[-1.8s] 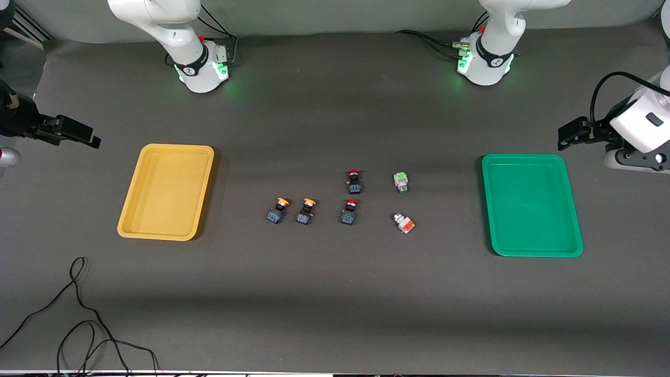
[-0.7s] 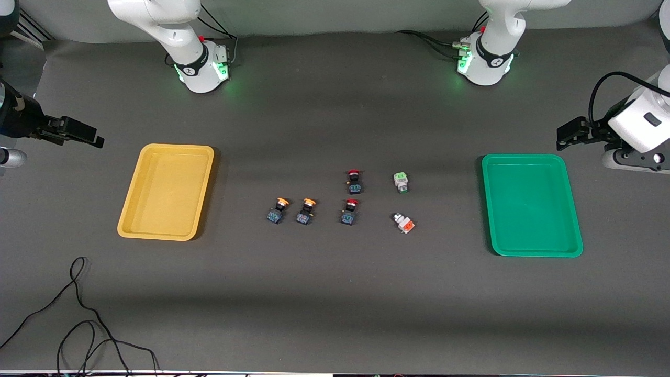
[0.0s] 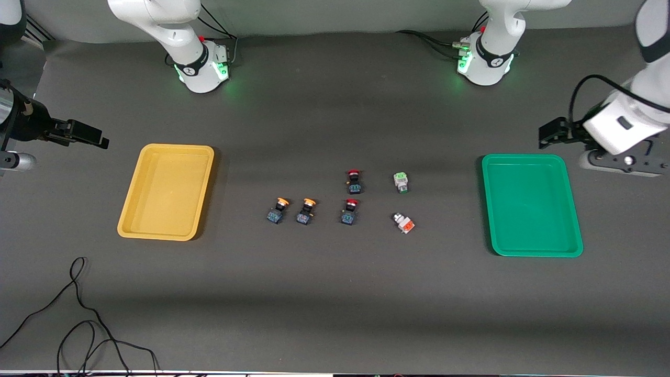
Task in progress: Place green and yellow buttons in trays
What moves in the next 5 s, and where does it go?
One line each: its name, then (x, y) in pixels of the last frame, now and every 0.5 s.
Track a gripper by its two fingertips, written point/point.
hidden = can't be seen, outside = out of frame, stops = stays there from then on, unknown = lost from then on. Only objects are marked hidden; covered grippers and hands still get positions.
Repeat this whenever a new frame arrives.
white button with green top: (401, 181) (401, 181) (401, 181) (401, 181) (401, 181) (401, 181) hidden hidden hidden (493, 184) (537, 194)
yellow-capped black button: (277, 210) (277, 210) (277, 210) (277, 210) (277, 210) (277, 210) (277, 210) (277, 210) (277, 210) (277, 210) (262, 213)
robot's left gripper: (541, 145)/(583, 150) (462, 137)/(502, 138) (399, 124)/(436, 123) (389, 139)/(422, 138) (384, 160)/(413, 159) (384, 173)/(411, 172) (391, 179)/(414, 178) (395, 182)/(406, 181) (405, 174)/(418, 172) (489, 177)/(504, 176) (529, 188)/(543, 188)
robot's right gripper: (71, 142)/(107, 145) (72, 142)/(107, 145) (71, 142)/(107, 145) (75, 145)/(110, 147) (140, 167)/(173, 171) (201, 190)/(231, 195) (232, 198)/(260, 203) (248, 207)/(274, 213) (258, 210)/(283, 217) (266, 214)/(279, 217) (251, 219)/(263, 222)

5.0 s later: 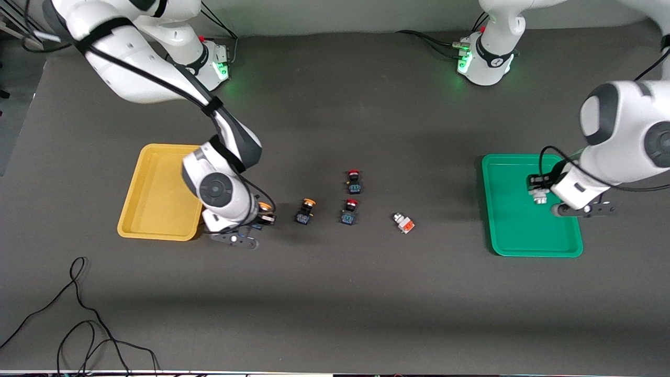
white button with green top: (538, 194) (521, 201) (506, 207) (506, 207) (506, 207) (506, 207) (506, 207) (506, 207) (506, 207) hidden hidden
white button with orange end: (404, 223) (404, 223) (404, 223) (404, 223) (404, 223) (404, 223) (404, 223) (404, 223) (404, 223) (427, 215) (459, 203)
yellow-capped black button: (265, 214) (209, 206) (164, 199) (179, 193) (179, 193) (179, 193) hidden (179, 193) stops
robot's left gripper: (530, 187)/(544, 187) (511, 204)/(523, 203) (504, 207)/(528, 206) (541, 202)/(576, 200) (492, 202)/(527, 196) (411, 202)/(440, 186) (401, 220)/(424, 202) (396, 227)/(418, 211) (397, 230)/(416, 215) (402, 229)/(411, 222) (429, 216)/(441, 209)
robot's right gripper: (253, 219)/(265, 222) (193, 206)/(207, 206) (158, 205)/(171, 203) (173, 196)/(185, 194) (165, 197)/(186, 195) (171, 203)/(201, 204) (219, 207)/(248, 211) (270, 212)/(298, 218) (289, 217)/(315, 223) (289, 219)/(314, 225) (294, 216)/(319, 222)

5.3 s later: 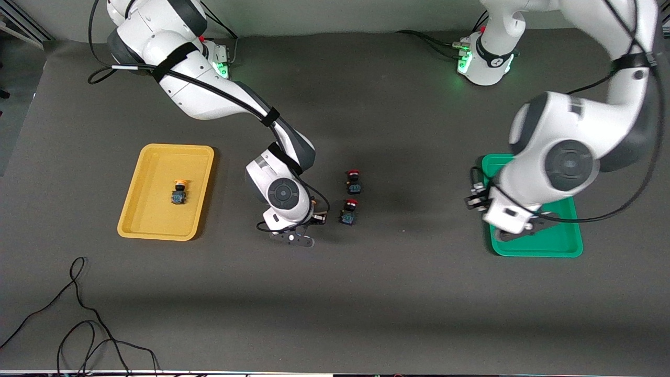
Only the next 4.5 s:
white button with orange end: (479, 196) (553, 193) (565, 203) (541, 203) (537, 206) stops
yellow-capped black button: (316, 213) (311, 212) (277, 206) (198, 194) (131, 191) (128, 196) (153, 196) (159, 198) stops
robot's left gripper: (474, 202)/(488, 197) (556, 197)/(571, 195) (558, 206)/(571, 206) (535, 204)/(547, 204) (537, 208)/(565, 207) (578, 195)/(614, 193) (580, 162)/(622, 163) (558, 150)/(602, 154) stops
robot's right gripper: (299, 217)/(316, 221) (302, 219)/(313, 222) (263, 215)/(276, 217) (185, 203)/(200, 203) (125, 201)/(139, 200) (127, 205)/(140, 204) (152, 203)/(163, 202) (155, 205)/(166, 204) (142, 206)/(166, 204) (116, 197)/(143, 194)

